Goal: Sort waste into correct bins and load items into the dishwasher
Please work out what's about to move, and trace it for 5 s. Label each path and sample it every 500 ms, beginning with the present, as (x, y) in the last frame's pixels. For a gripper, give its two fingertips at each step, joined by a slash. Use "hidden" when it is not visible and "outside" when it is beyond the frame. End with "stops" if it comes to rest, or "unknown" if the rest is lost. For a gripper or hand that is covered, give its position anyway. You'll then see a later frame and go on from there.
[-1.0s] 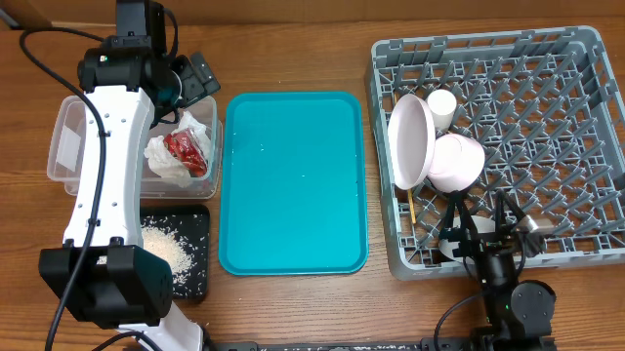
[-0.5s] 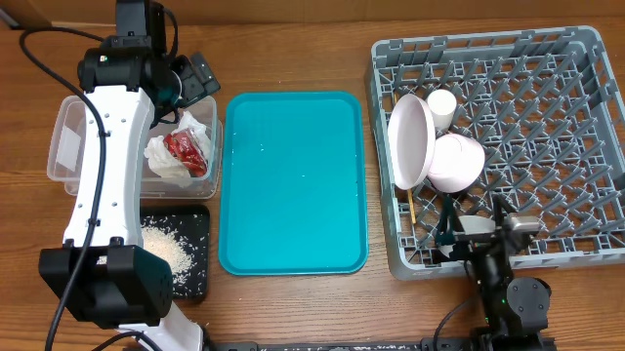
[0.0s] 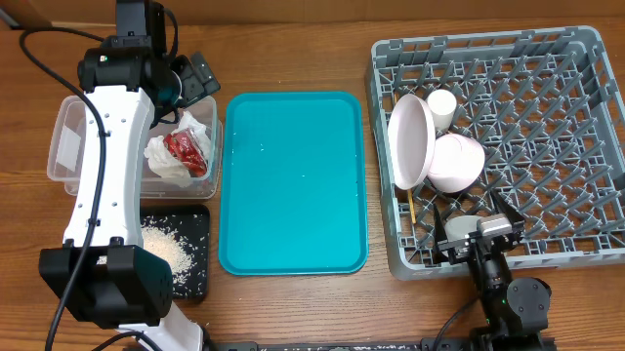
robot's left gripper: (165, 111)/(209, 84) (165, 111)/(209, 84) (165, 111)/(209, 84) (165, 111)/(209, 84) (165, 111)/(209, 84) (165, 111)/(209, 84) (151, 101)/(198, 72) (103, 105)/(159, 70) (111, 181)/(166, 150) (160, 243)/(204, 218) (170, 214)/(205, 197)
robot's right gripper: (436, 206)/(491, 192) (447, 200)/(500, 195) stops

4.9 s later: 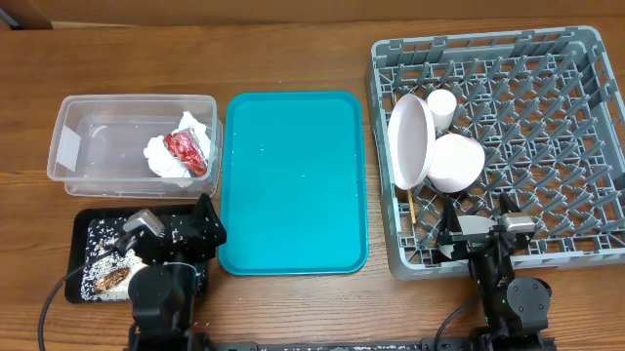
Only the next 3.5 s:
robot's left gripper: (168, 215)/(205, 196) (167, 216)/(206, 201) (161, 211)/(212, 205) (168, 208)/(220, 207) stops

